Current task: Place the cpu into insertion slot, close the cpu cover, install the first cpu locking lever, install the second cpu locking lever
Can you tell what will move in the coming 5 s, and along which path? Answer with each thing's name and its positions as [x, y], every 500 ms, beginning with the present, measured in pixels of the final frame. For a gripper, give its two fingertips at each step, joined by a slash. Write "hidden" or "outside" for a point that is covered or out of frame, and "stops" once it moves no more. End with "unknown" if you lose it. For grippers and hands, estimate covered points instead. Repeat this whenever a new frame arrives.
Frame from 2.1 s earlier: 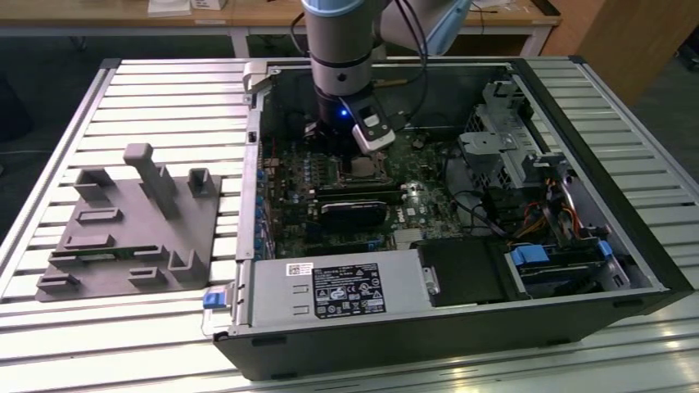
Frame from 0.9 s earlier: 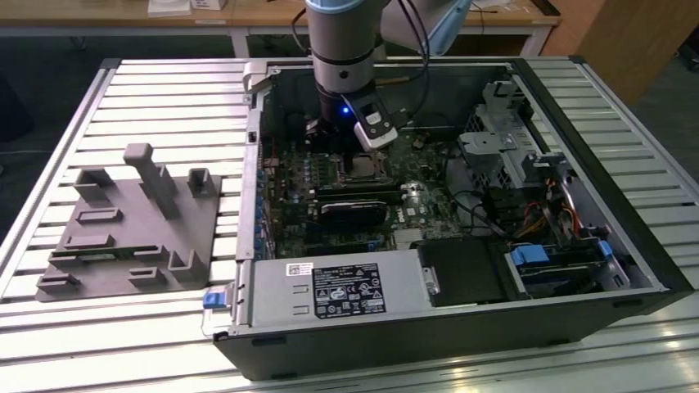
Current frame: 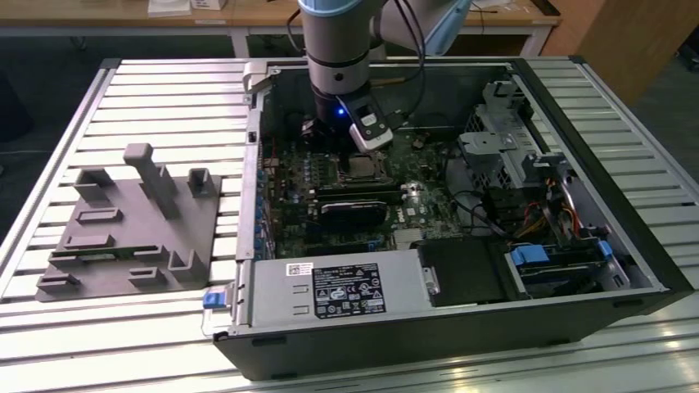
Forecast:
gripper: [346, 169]/[346, 169] [346, 170]/[345, 170] [346, 171]/[345, 171] [346, 171]/[346, 171] [346, 169]/[346, 169] [348, 168]/[347, 168] [355, 167]/[354, 168] [360, 167]/[360, 167] [361, 166]/[360, 166] [361, 162]/[361, 162] [362, 158]/[362, 158]

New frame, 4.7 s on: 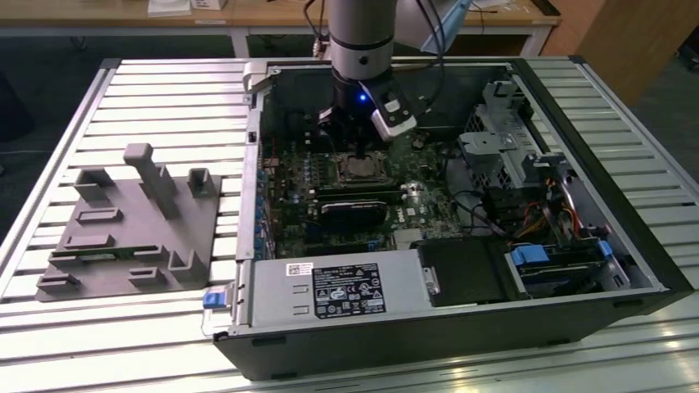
gripper: [362, 160]/[361, 160] [362, 157]/[362, 157] [362, 156]/[362, 156] [362, 156]/[362, 156] [362, 156]/[362, 156] [362, 155]/[362, 155] [363, 151]/[362, 151] [363, 148]/[363, 148] [361, 148]/[361, 148] [354, 148]/[353, 148] [345, 148]/[345, 148]

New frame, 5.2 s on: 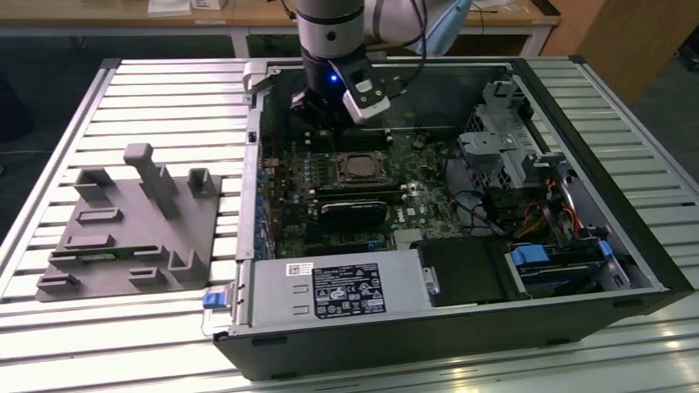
metal CPU locking lever: [327, 140] [327, 140] [327, 140] [327, 140] [330, 139] [331, 138] [334, 138] [340, 138] [346, 140] [351, 143] [355, 144]
gripper: [342, 148]/[341, 148] [335, 149]/[334, 149] [328, 148]/[327, 148] [323, 146]/[323, 146] [321, 140]/[321, 140] [320, 138]/[320, 138] [320, 136]/[320, 136] [323, 136]/[322, 136] [331, 136]/[331, 136] [342, 136]/[341, 136] [351, 135]/[350, 135]

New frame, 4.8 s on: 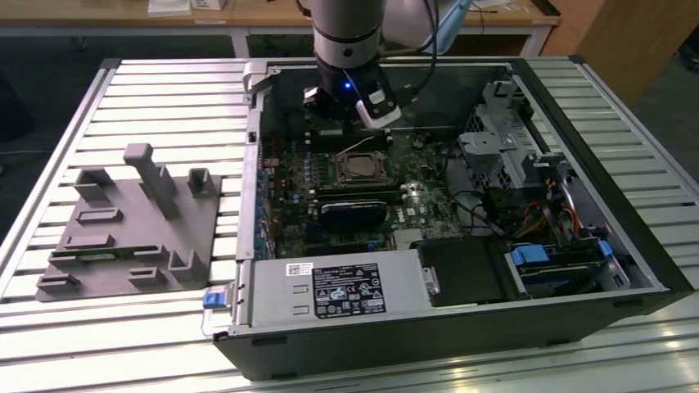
gripper: [348, 136]/[348, 136] [351, 135]/[351, 135] [352, 137]/[352, 137] [356, 141]/[356, 141] [358, 143]/[358, 143] stops

